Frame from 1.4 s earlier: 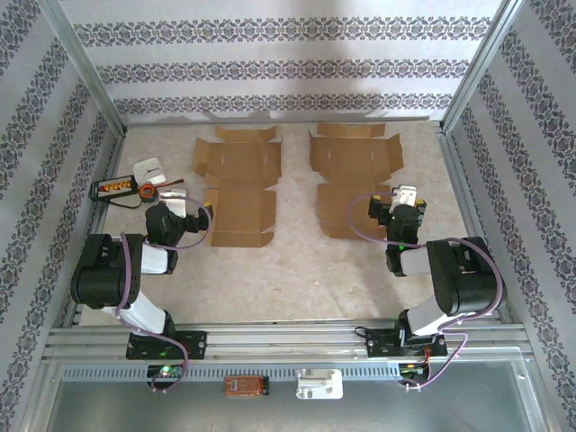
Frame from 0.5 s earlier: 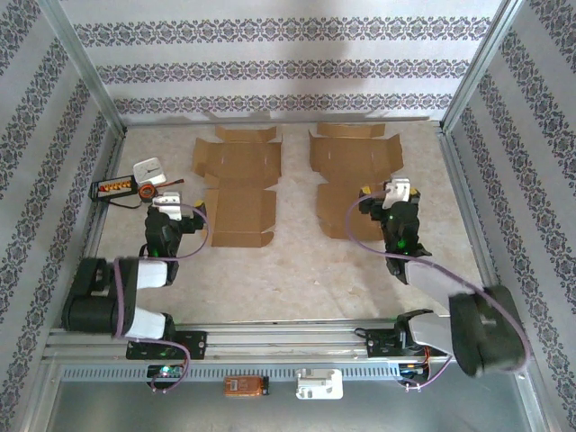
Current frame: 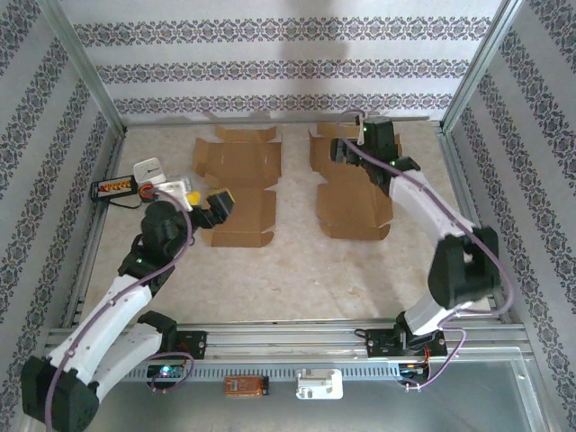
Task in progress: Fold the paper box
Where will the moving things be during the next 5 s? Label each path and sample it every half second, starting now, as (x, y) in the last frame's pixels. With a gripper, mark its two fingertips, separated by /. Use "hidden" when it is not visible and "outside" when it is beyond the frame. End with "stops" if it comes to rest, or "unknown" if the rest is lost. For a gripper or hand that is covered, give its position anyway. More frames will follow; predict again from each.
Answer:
brown cardboard box: (355, 179) (355, 180) (356, 180) (359, 181) (359, 181) (342, 186) (330, 200) (328, 216) (327, 233) (322, 228) (318, 223)
robot's left gripper: (200, 194)/(228, 191) (276, 239)/(299, 249) (269, 236)/(293, 247) (266, 234)/(291, 245) (265, 234)/(290, 244) (256, 234)/(283, 241) (245, 205)/(275, 203) (269, 197)/(292, 198) (283, 197)/(285, 197) (284, 190)/(284, 190) (286, 178)/(286, 178)
robot's right gripper: (339, 145)/(371, 145) (372, 157)/(399, 167) (365, 168)/(390, 177) (372, 175)/(398, 186) (383, 174)/(403, 185) (374, 181)/(374, 181) (353, 218)/(354, 218) (355, 229)/(355, 230) (354, 227)/(358, 227) (345, 190)/(371, 186) (339, 170)/(359, 157)

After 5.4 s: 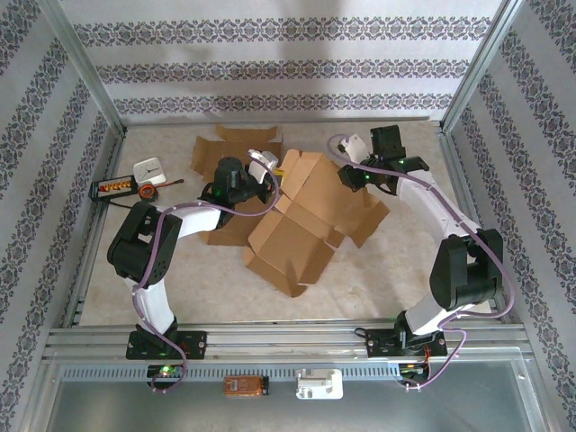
brown cardboard box: (314, 219) (324, 219) (330, 220) (322, 226) (321, 226) (321, 229) (320, 231) (320, 233) (320, 234) (320, 232) (323, 220)
robot's left gripper: (283, 173)/(283, 173) (275, 162)/(284, 170) (267, 151)/(270, 151) (285, 169)/(285, 169) (299, 179)/(299, 179) (301, 184)/(303, 183) (286, 207)/(292, 209) (290, 212)/(295, 214) (305, 213)/(310, 214) (273, 170)/(291, 176) (263, 167)/(281, 180)
robot's right gripper: (340, 174)/(344, 172) (334, 166)/(334, 165) (334, 175)/(334, 175) (329, 183)/(329, 182) (327, 181)/(328, 181) (329, 184)/(330, 183) (329, 186)/(330, 186) (330, 187)/(330, 187) (330, 188)/(330, 187) (330, 184)/(330, 183) (330, 178)/(330, 178)

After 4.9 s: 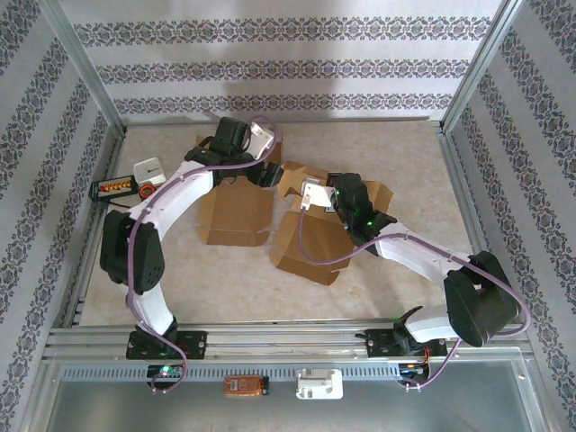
brown cardboard box: (324, 220) (320, 220) (317, 216) (318, 210) (322, 219) (322, 222) (319, 222) (311, 220) (302, 221) (298, 226) (297, 228)
flat brown cardboard box blank: (238, 184) (237, 184) (236, 184) (235, 185) (235, 185) (235, 185) (235, 185) (231, 180) (227, 174) stops
robot's left gripper: (261, 161)/(280, 173) (274, 172)/(283, 178) (276, 173)/(276, 174) (284, 161)/(284, 161) (282, 175)/(282, 176) (283, 179)/(283, 180) (284, 182)/(284, 182) (289, 174)/(289, 174) (290, 182)/(290, 182) (287, 195)/(292, 196) (276, 190)/(287, 196)
robot's right gripper: (330, 178)/(330, 177) (328, 178)/(328, 178) (310, 192)/(318, 174) (300, 151)/(324, 135) (332, 155)/(355, 155) (328, 173)/(344, 176) (326, 180)/(340, 181) (324, 174)/(338, 174) (322, 176)/(336, 176) (315, 188)/(329, 184) (313, 192)/(327, 185)

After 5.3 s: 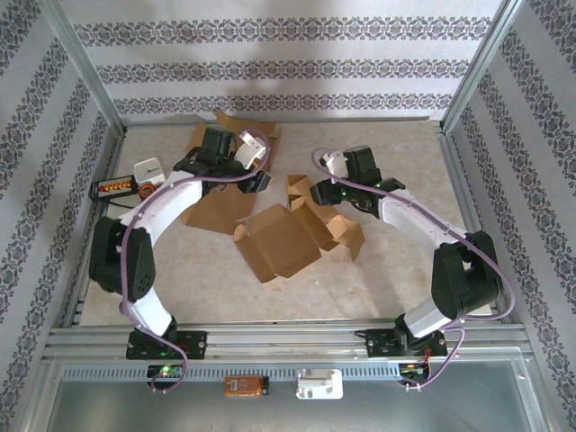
brown cardboard box: (297, 228) (295, 229) (294, 230) (293, 231) (295, 230) (311, 236) (305, 231) (301, 230) (301, 229) stops
robot's left gripper: (260, 170)/(270, 179) (275, 181)/(279, 191) (291, 185)/(293, 196) (295, 186)/(297, 199) (302, 190)/(303, 199) (301, 199)/(304, 207) (304, 194)/(306, 198) (309, 187)/(313, 193) (306, 187)/(310, 192) (299, 190)/(299, 191) (276, 194)/(296, 201)
robot's right gripper: (313, 192)/(327, 185) (312, 192)/(326, 186) (312, 194)/(326, 187) (310, 193)/(324, 187) (310, 194)/(324, 187) (313, 188)/(325, 186) (310, 187)/(322, 186) (308, 188)/(319, 188) (311, 183)/(324, 184) (333, 166)/(350, 174) (343, 163)/(362, 177)

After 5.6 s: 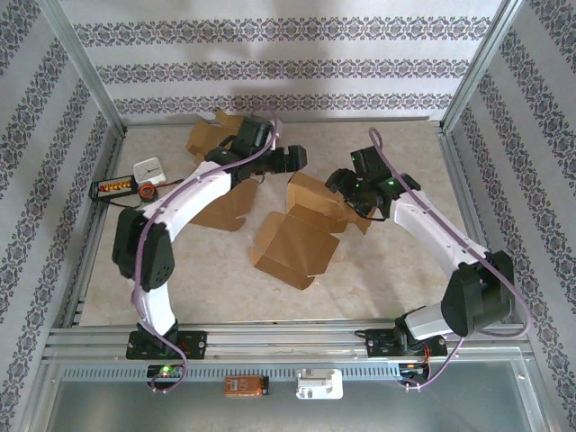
brown cardboard box: (307, 228) (307, 225) (308, 222) (309, 222) (309, 221) (309, 221) (307, 225) (307, 226) (306, 225) (305, 221) (306, 207)
robot's left gripper: (278, 162)/(303, 159) (284, 183)/(301, 179) (276, 188)/(294, 182) (271, 182)/(292, 174) (276, 178)/(294, 172) (279, 182)/(294, 176) (279, 182)/(294, 176) (269, 178)/(293, 172) (252, 172)/(280, 172) (243, 192)/(270, 192) (270, 219)/(279, 219)
robot's right gripper: (332, 186)/(351, 202) (324, 186)/(339, 197) (317, 175)/(335, 185) (334, 196)/(353, 207) (328, 199)/(343, 208) (325, 201)/(336, 207) (313, 209)/(325, 213) (330, 206)/(353, 211) (345, 191)/(370, 195) (340, 199)/(349, 201) (346, 199)/(347, 200)

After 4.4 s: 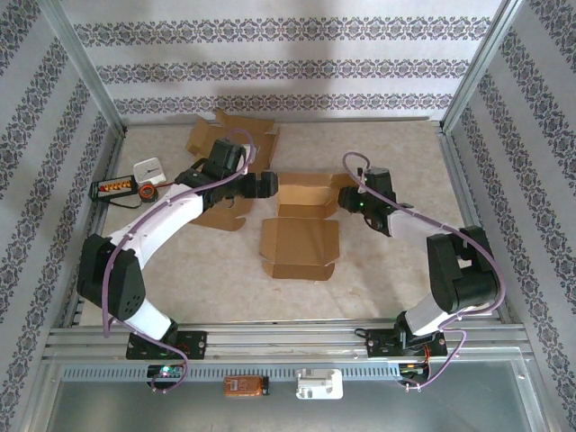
brown cardboard box: (305, 224) (306, 210) (307, 196) (308, 195) (309, 193) (309, 194) (308, 195) (306, 196) (303, 203) (302, 212) (313, 215)
robot's left gripper: (245, 185)/(274, 185) (259, 218)/(272, 218) (299, 226)/(303, 226) (310, 236)/(311, 236) (319, 231)/(319, 231) (321, 230)/(321, 230) (321, 230)/(323, 230) (294, 199)/(303, 199) (275, 139)/(298, 136) (276, 174)/(292, 168) (282, 184)/(297, 177)
robot's right gripper: (342, 195)/(353, 197) (345, 200)/(346, 200) (354, 199)/(355, 199) (354, 198)/(354, 198) (350, 197)/(351, 197) (347, 200)/(348, 201) (343, 207)/(344, 208) (343, 206)/(344, 206) (340, 205)/(341, 205) (331, 202)/(333, 202) (315, 197)/(325, 200)

